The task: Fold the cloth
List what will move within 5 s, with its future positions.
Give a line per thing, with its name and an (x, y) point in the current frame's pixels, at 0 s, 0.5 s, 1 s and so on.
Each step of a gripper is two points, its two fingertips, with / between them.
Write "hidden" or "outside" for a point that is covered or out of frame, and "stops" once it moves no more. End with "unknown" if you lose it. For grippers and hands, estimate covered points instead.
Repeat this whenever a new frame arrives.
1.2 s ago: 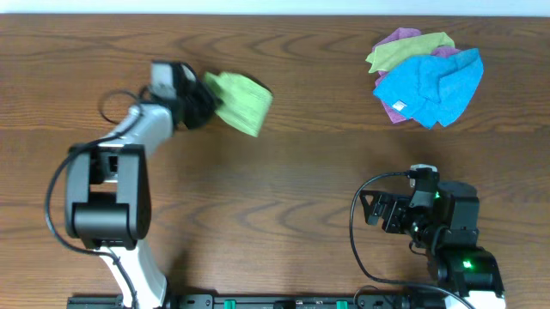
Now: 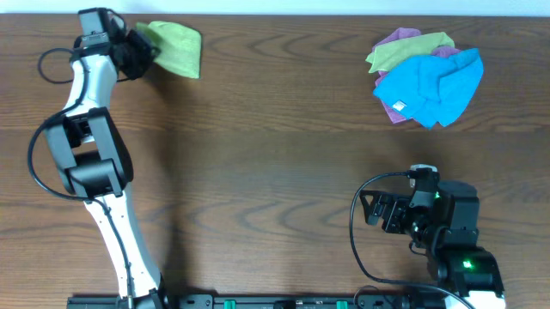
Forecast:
folded green cloth: (174, 48) (162, 54) stops
robot's left gripper: (156, 52)/(156, 52) (138, 71)/(156, 50) (114, 88)/(135, 63) (92, 82)/(122, 61) (116, 72)/(155, 59) (128, 87)/(168, 76) (130, 103)/(172, 93) (132, 161)/(175, 154) (138, 198)/(181, 199) (145, 219)/(187, 226) (133, 223)/(177, 224)

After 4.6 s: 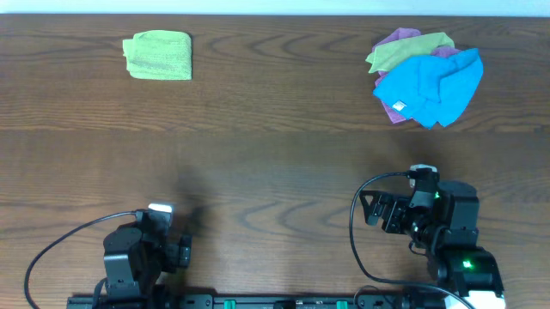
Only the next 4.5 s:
robot's left gripper: (143, 221)/(185, 228) (133, 223)/(176, 222) (125, 225)/(169, 219) stops
robot's right gripper: (362, 194)/(398, 198) (362, 194)/(398, 198) (362, 193)/(398, 198) (362, 194)/(398, 199) (370, 213)/(410, 210) (372, 217)/(413, 212) (374, 215)/(417, 209) stops

